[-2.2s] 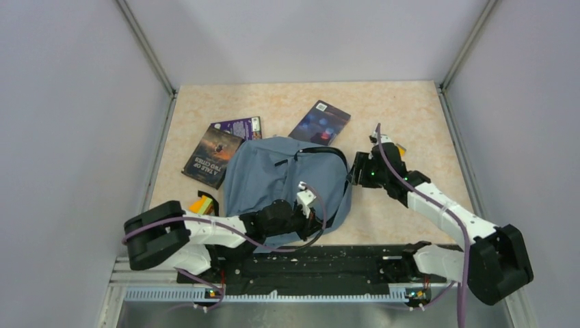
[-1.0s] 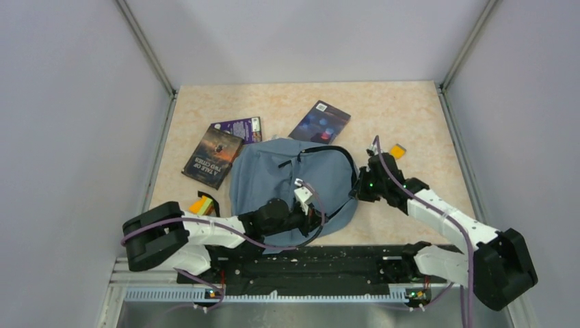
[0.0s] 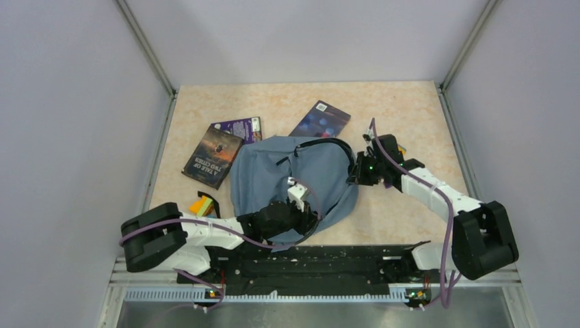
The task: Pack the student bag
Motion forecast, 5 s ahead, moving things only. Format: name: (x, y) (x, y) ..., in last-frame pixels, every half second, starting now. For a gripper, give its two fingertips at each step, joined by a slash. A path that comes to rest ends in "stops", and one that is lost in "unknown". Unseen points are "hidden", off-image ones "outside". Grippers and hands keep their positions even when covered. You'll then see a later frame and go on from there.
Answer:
robot's left gripper: (320, 218)/(322, 219) (320, 201)/(335, 212) (330, 180)/(347, 186) (331, 176)/(348, 179) (340, 166)/(358, 169) (340, 171)/(359, 174) (342, 173)/(343, 174) (314, 163)/(314, 163) (269, 175)/(269, 175) (258, 182)/(258, 182) (256, 181)/(256, 181)
robot's right gripper: (349, 180)/(349, 180) (357, 159)/(373, 161) (355, 159)/(368, 161) (360, 159)/(360, 159) (361, 166)/(361, 166) (361, 167)/(361, 167) (362, 167)/(362, 167) (363, 171)/(363, 171) (362, 173)/(362, 173) (359, 173)/(362, 174) (348, 139)/(368, 142)

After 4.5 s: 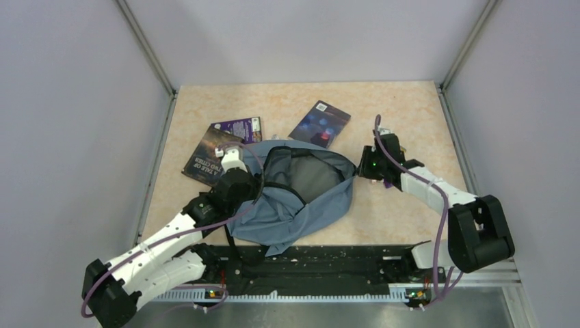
robot's left gripper: (258, 182)/(258, 182) (256, 181)/(256, 181) (254, 181)/(254, 181) (257, 180)/(257, 180) (258, 177)/(258, 177) (243, 170)/(243, 170) (238, 179)/(238, 179) (232, 181)/(250, 175) (237, 165)/(257, 161) (241, 158)/(261, 153) (237, 163)/(257, 157)
robot's right gripper: (358, 171)/(364, 172) (346, 140)/(366, 142) (331, 152)/(349, 152) (337, 157)/(356, 156) (344, 181)/(345, 181) (356, 176)/(356, 176) (356, 176)/(356, 176) (352, 173)/(365, 173) (352, 165)/(371, 165) (319, 177)/(335, 173) (282, 171)/(295, 165)

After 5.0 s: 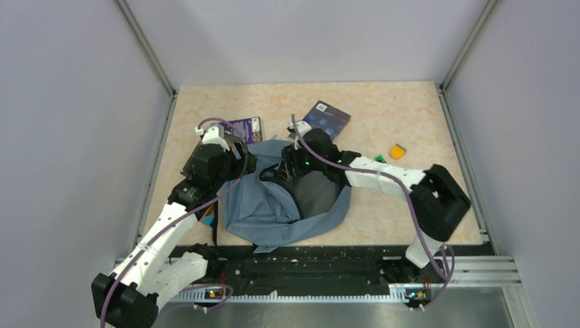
A Tale of Two Cities book: (211, 157) (211, 157) (211, 157) (211, 157) (212, 157) (212, 157) (214, 156) (212, 153) (196, 150) (232, 143) (235, 149)
robot's left gripper: (236, 163)/(256, 158) (225, 166)/(245, 158) (185, 166)/(200, 151) (185, 146)/(202, 136) (195, 153)/(210, 141) (200, 152)/(211, 143) (203, 149)/(207, 146) (202, 140)/(202, 140) (191, 125)/(191, 125) (226, 126)/(226, 126) (230, 118)/(230, 118)
robot's right gripper: (278, 172)/(290, 166) (264, 179)/(275, 173) (266, 176)/(279, 169) (263, 180)/(276, 172) (261, 182)/(274, 173) (261, 182)/(274, 173) (261, 182)/(274, 174) (262, 182)/(274, 174) (264, 180)/(279, 170) (270, 161)/(290, 149) (283, 151)/(303, 141)

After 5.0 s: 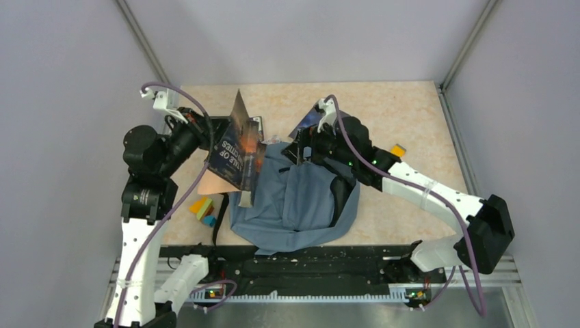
A Tale of Two Cities book: (236, 150) (274, 166) (278, 173) (277, 178) (280, 182) (287, 171) (325, 159) (363, 148) (381, 147) (359, 165) (346, 177)
robot's left gripper: (232, 117)/(232, 117) (269, 144)/(269, 144) (273, 152)/(273, 152) (271, 157)/(271, 157) (253, 166)/(267, 164) (245, 168)/(266, 168) (294, 172)/(317, 177) (327, 171)/(352, 177) (330, 178)/(337, 180) (317, 168)/(317, 168) (302, 160)/(302, 160)
robot's right gripper: (282, 151)/(302, 142) (295, 169)/(314, 166) (292, 177)/(310, 179) (284, 179)/(300, 183) (292, 176)/(295, 176) (298, 162)/(301, 161) (356, 123)/(361, 123) (396, 132)/(402, 132) (399, 137)/(405, 137) (378, 156)/(383, 156) (356, 172)/(359, 173)

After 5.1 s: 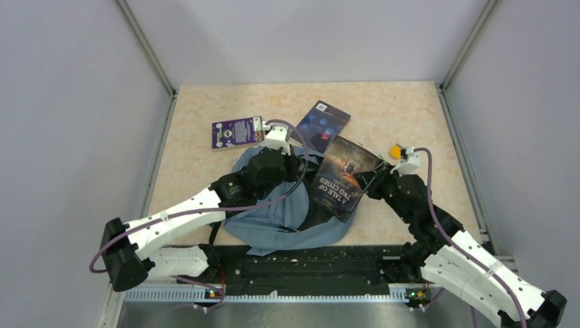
A Tale of Two Cities book: (345, 178) (339, 191) (334, 202) (330, 200) (322, 191) (315, 194) (306, 191) (299, 192) (294, 191) (291, 190) (288, 189)
robot's left gripper: (300, 160)/(300, 160) (297, 157)/(298, 157) (296, 157)/(296, 157) (302, 158)/(302, 158) (300, 156)/(300, 156) (299, 154)/(299, 154) (297, 149)/(297, 149) (295, 148)/(296, 148) (294, 147)/(294, 147) (290, 151)/(290, 151) (272, 156)/(272, 156)
robot's right gripper: (356, 172)/(359, 173) (347, 167)/(349, 168) (348, 197)/(350, 199) (337, 191)/(339, 193) (324, 173)/(325, 176) (320, 186)/(322, 188) (306, 182)/(308, 184) (298, 196)/(300, 198) (285, 181)/(287, 182) (283, 180)/(289, 182) (304, 167)/(321, 169)

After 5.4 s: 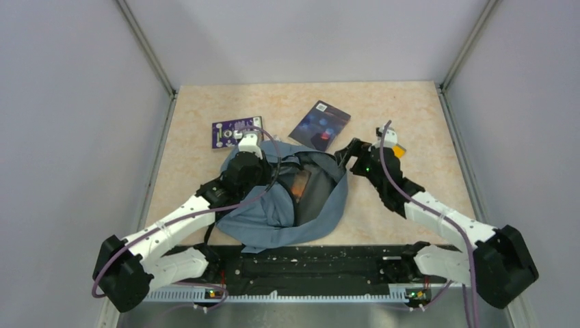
dark blue book: (320, 125) (320, 125) (320, 125) (319, 124) (318, 123) (315, 124) (311, 124) (308, 125) stops
robot's left gripper: (270, 168)/(273, 168) (271, 115)/(292, 115) (280, 118)/(298, 115) (288, 126)/(305, 121) (294, 131)/(309, 124) (302, 123)/(316, 114) (311, 138)/(326, 132) (280, 127)/(300, 122) (285, 133)/(303, 126) (289, 133)/(304, 125) (289, 128)/(302, 119)
robot's right gripper: (337, 152)/(358, 157) (330, 139)/(348, 145) (325, 138)/(340, 147) (320, 131)/(332, 141) (320, 129)/(332, 138) (320, 129)/(332, 138) (315, 133)/(326, 141) (317, 134)/(330, 140) (315, 135)/(328, 140) (313, 135)/(325, 139) (312, 135)/(322, 138)

